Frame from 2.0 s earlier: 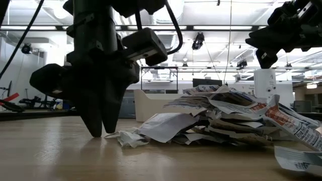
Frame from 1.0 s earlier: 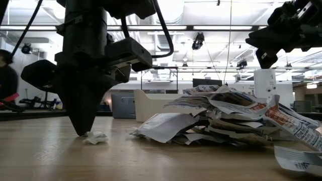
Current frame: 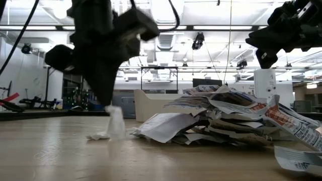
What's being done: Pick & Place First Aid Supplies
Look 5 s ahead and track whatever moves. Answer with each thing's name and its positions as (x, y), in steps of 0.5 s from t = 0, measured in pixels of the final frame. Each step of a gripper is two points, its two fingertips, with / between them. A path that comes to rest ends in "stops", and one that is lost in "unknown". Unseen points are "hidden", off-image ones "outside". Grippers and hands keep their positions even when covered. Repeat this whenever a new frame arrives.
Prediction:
small white wipe packet: (116, 122) (122, 128) (123, 129) (123, 129) (123, 129) (119, 128) (115, 127) (129, 118) (169, 70) (170, 63) (166, 83)
robot's left gripper: (109, 104)/(109, 104) (124, 74)/(124, 74) (144, 85)/(145, 84) (126, 110)/(143, 103) (120, 132)/(137, 129) (118, 137)/(128, 136) (119, 134)/(126, 134) (132, 120)/(136, 119) (174, 67)/(177, 65) (173, 53)/(175, 53) (168, 78)/(169, 78)

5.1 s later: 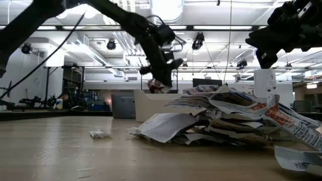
small crumpled white packet: (100, 134) (100, 134) (100, 134) (100, 134) (100, 134) (100, 134) (100, 134) (99, 134) (96, 134) (87, 132) (86, 123)
robot's left gripper: (167, 85)/(169, 85) (170, 102)/(172, 102) (169, 97)/(174, 97) (164, 52)/(169, 47) (154, 25)/(163, 16) (99, 48)/(116, 42) (75, 109)/(93, 105) (79, 115)/(96, 111) (77, 141)/(94, 138) (73, 139)/(87, 139) (80, 138)/(82, 138)

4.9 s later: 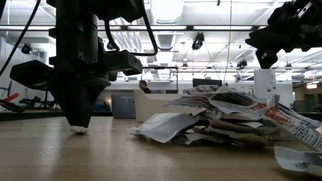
small crumpled white packet: (79, 129) (114, 101) (177, 24) (167, 58) (167, 85) hidden hidden hidden hidden hidden hidden
robot's left gripper: (79, 139)/(82, 139) (120, 100)/(120, 100) (175, 21)/(175, 21) (162, 55)/(162, 55) (166, 88)/(166, 88) (169, 104)/(169, 104) (169, 105)/(169, 105) (169, 79)/(174, 76) (171, 20)/(176, 13) (155, 13)/(166, 1) (151, 77)/(159, 67)

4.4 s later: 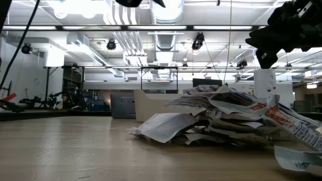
large white gauze packet: (166, 126) (166, 126) (166, 126) (166, 126) (166, 126) (156, 129) (138, 134) (121, 138) (107, 141) stops
robot's left gripper: (164, 7)/outside (152, 61)/(162, 49) (145, 106)/(152, 102) (153, 106)/(159, 101) (149, 113)/(155, 108) (153, 118)/(159, 113) (155, 123)/(161, 116) (143, 130)/(146, 126) (126, 127)/(130, 123) (124, 104)/(130, 97) (108, 121)/(115, 117)

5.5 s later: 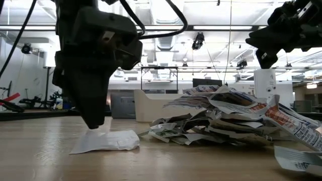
large white gauze packet: (106, 141) (106, 141) (107, 141) (105, 141) (112, 132) (120, 117) (139, 45) (140, 25) (138, 59) (136, 87) (130, 103)
robot's left gripper: (96, 127)/(101, 125) (97, 128)/(102, 126) (88, 146)/(93, 145) (90, 147)/(90, 147) (97, 131)/(97, 131) (115, 84)/(115, 84) (126, 30)/(126, 30) (128, 17)/(128, 17) (127, 53)/(127, 53) (130, 78)/(130, 78) (128, 99)/(128, 99)

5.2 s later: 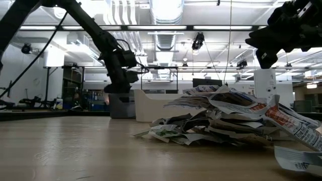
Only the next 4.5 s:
robot's left gripper: (127, 104)/(127, 104) (130, 98)/(130, 98) (124, 98)/(127, 98) (130, 85)/(134, 83) (150, 66)/(154, 61) (161, 36)/(168, 23) (184, 48)/(196, 31) (181, 89)/(196, 77) (188, 90)/(203, 77) (189, 103)/(205, 93)

